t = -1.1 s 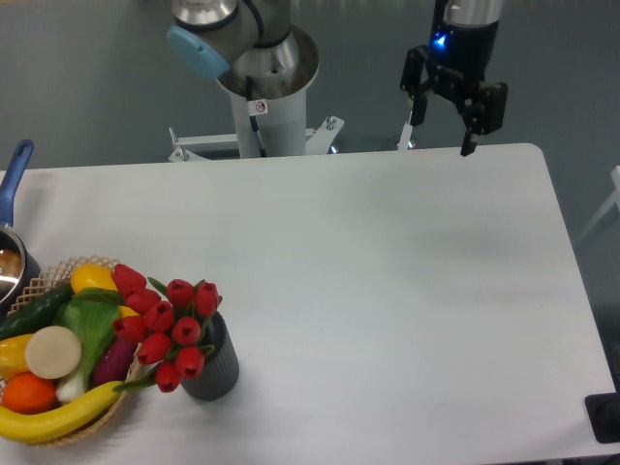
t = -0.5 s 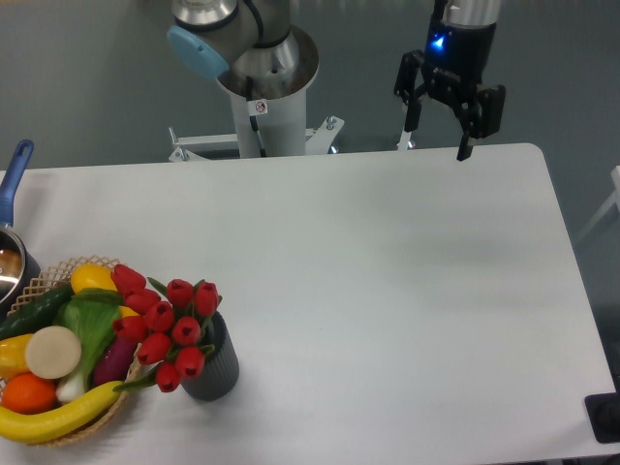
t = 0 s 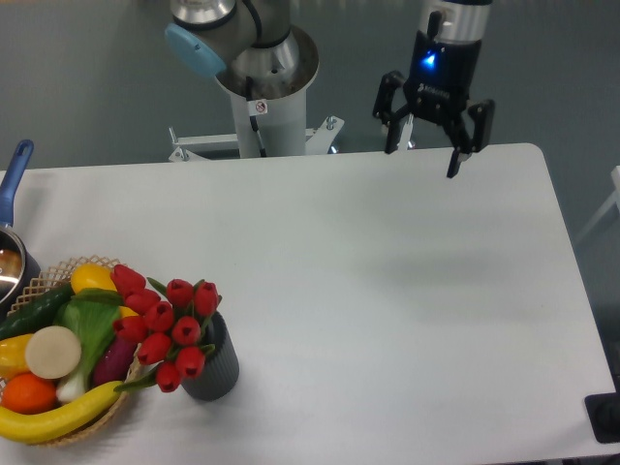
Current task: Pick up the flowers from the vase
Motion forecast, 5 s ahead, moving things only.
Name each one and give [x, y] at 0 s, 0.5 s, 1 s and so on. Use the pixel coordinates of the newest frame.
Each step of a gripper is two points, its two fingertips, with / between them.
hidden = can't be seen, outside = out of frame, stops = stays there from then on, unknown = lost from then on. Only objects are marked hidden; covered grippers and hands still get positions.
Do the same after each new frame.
red tulip bouquet: [169, 329] [169, 329] [169, 329] [169, 329] [169, 329] [169, 329] [169, 329] [169, 330] [168, 331] [166, 329] [164, 309]
gripper: [450, 171]/[394, 150] [422, 222]/[360, 204] [373, 273]/[312, 252] [302, 302]/[249, 268] [255, 312]/[214, 269] [230, 332]/[193, 284] [217, 347]/[182, 296] [200, 360]/[167, 307] [186, 354]/[168, 325] [184, 346]/[171, 326] [179, 327]/[163, 305]

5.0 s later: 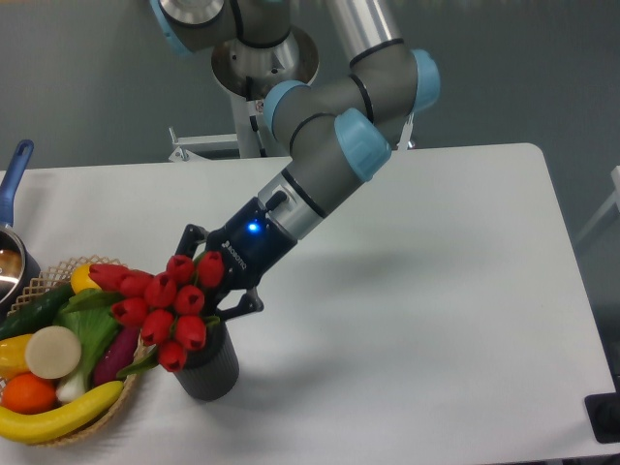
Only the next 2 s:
red tulip bouquet: [164, 309] [158, 283] [212, 260] [314, 241] [416, 222]
gripper: [179, 327]/[163, 305] [169, 312]/[150, 289] [183, 278]/[159, 254] [319, 258]/[289, 238] [449, 245]/[417, 231]

